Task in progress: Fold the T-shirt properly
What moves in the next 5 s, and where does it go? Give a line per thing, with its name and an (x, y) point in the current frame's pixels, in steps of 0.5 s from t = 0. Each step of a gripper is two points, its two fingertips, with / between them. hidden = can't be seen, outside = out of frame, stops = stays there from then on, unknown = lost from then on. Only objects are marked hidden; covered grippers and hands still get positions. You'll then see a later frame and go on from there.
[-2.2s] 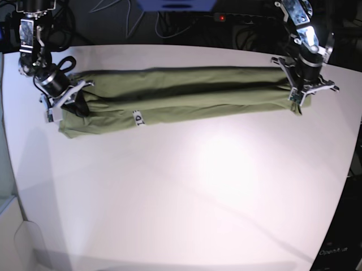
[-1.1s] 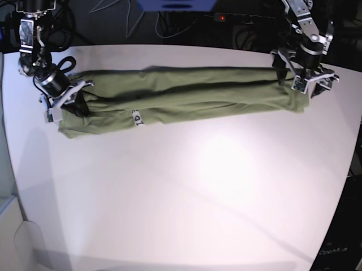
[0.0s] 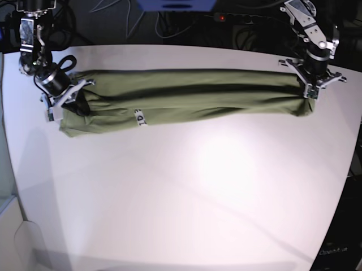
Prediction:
olive green T-shirt: (182, 98) (182, 99) (182, 99) (182, 100) (183, 104) (184, 108) (172, 108) (160, 108) (152, 108) stops
robot's left gripper: (308, 97)/(306, 96) (318, 99)/(299, 95) (320, 99)/(300, 96) (310, 102)/(290, 100) (296, 105)/(294, 105) (316, 130)/(314, 129) (272, 130)/(269, 128) (225, 125)/(223, 123) (169, 113)/(168, 111) (174, 105)/(172, 103) (178, 130)/(176, 129)
robot's right gripper: (86, 117)/(86, 117) (86, 117)/(86, 117) (88, 117)/(87, 117) (89, 117)/(89, 117) (88, 117)/(87, 118) (88, 117)/(87, 117) (88, 117)/(87, 117) (88, 117)/(87, 117) (94, 118)/(93, 118) stops

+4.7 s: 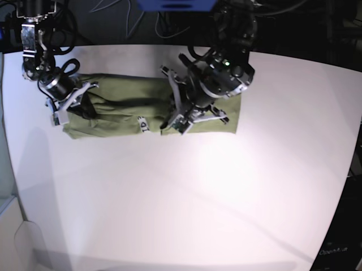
robot's left gripper: (175, 112)/(173, 110) (174, 125)/(172, 124) (161, 112)/(159, 112) (164, 123)/(152, 120) (162, 140)/(143, 136) (178, 117)/(178, 117) (161, 117)/(160, 117) (194, 139)/(194, 139) (220, 116)/(219, 116) (222, 115)/(222, 115) (223, 115)/(223, 115)
robot's right gripper: (94, 118)/(93, 118) (94, 118)/(93, 118) (94, 118)/(93, 118) (94, 118)/(93, 118) (94, 118)/(93, 118) (95, 119)/(95, 119) (96, 119)/(95, 119) (96, 119)/(95, 119) (96, 119)/(95, 119) (77, 123)/(72, 125) (76, 118)/(49, 121)

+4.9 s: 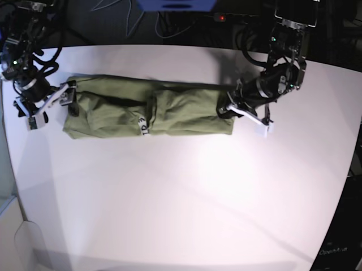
olive green T-shirt: (147, 108) (147, 108) (146, 108) (146, 109) (154, 112) (161, 115) (169, 118) (174, 118) (176, 116) (179, 113) (181, 112)
robot's left gripper: (223, 115)/(223, 115) (223, 115)/(223, 115) (223, 116)/(223, 116) (243, 124)/(242, 124) (227, 119)/(227, 119) (224, 118)/(224, 118) (219, 113)/(218, 113) (220, 113)/(220, 114) (220, 114)/(220, 114) (220, 114)/(220, 114) (253, 103)/(253, 103)
robot's right gripper: (76, 120)/(49, 125) (84, 109)/(60, 109) (86, 113)/(84, 113) (79, 115)/(77, 116) (82, 121)/(80, 122) (128, 113)/(125, 115) (166, 129)/(163, 130) (195, 121)/(193, 123) (210, 114)/(208, 116) (221, 102)/(200, 119) (221, 99)/(203, 120)

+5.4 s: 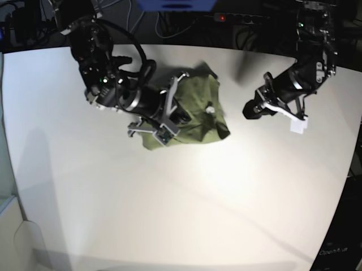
olive green T-shirt: (182, 112) (182, 112) (179, 113) (175, 116) (175, 118) (176, 119) (176, 120) (170, 118) (164, 118) (163, 118) (162, 123)
robot's left gripper: (248, 117)/(248, 118) (207, 135)/(206, 135) (206, 136)/(205, 136) (193, 137)/(193, 137) (199, 138)/(198, 138) (218, 159)/(218, 159) (210, 120)/(209, 120) (192, 153)/(192, 153) (214, 154)/(213, 155) (203, 104)/(202, 104) (180, 96)/(179, 96)
robot's right gripper: (190, 120)/(190, 120) (170, 125)/(169, 125) (169, 125)/(169, 126) (156, 124)/(156, 124) (153, 124)/(153, 124) (153, 124)/(152, 124) (151, 122)/(151, 122) (160, 106)/(160, 106) (131, 123)/(130, 123) (105, 142)/(105, 142) (110, 134)/(109, 135)

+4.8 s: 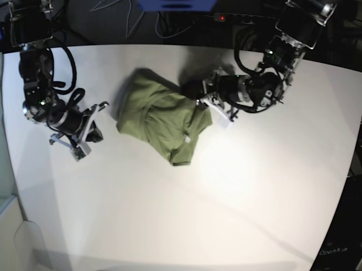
olive green T-shirt: (163, 118) (160, 131) (157, 136) (156, 137) (154, 137) stops
robot's left gripper: (188, 95)/(187, 96) (170, 122)/(170, 122) (179, 141)/(178, 141) (213, 142)/(213, 142) (275, 125)/(275, 126) (275, 104)/(274, 104) (289, 101)/(289, 101) (302, 92)/(301, 93) (300, 90)/(300, 90) (300, 89)/(300, 90) (300, 85)/(299, 86)
robot's right gripper: (102, 141)/(102, 141) (127, 112)/(127, 113) (154, 105)/(154, 105) (134, 98)/(134, 98) (125, 113)/(125, 113) (150, 128)/(150, 129) (148, 128)/(148, 129) (133, 121)/(133, 121) (124, 134)/(123, 134) (157, 113)/(156, 113) (150, 113)/(149, 113)

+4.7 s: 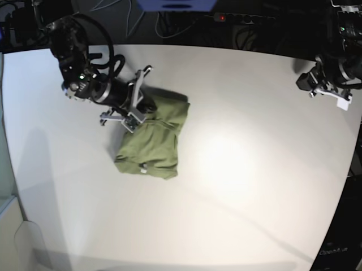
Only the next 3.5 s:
robot's left gripper: (300, 89)/(300, 90) (300, 84)/(299, 84) (298, 77)/(298, 78) (297, 67)/(297, 67) (299, 52)/(298, 52) (294, 25)/(293, 24) (253, 23)/(253, 23) (259, 18)/(258, 18)
robot's right gripper: (155, 112)/(155, 112) (149, 112)/(148, 112) (150, 108)/(149, 109) (145, 105)/(144, 105) (132, 90)/(132, 90) (100, 43)/(100, 43) (98, 18)/(98, 18) (94, 48)/(94, 48)

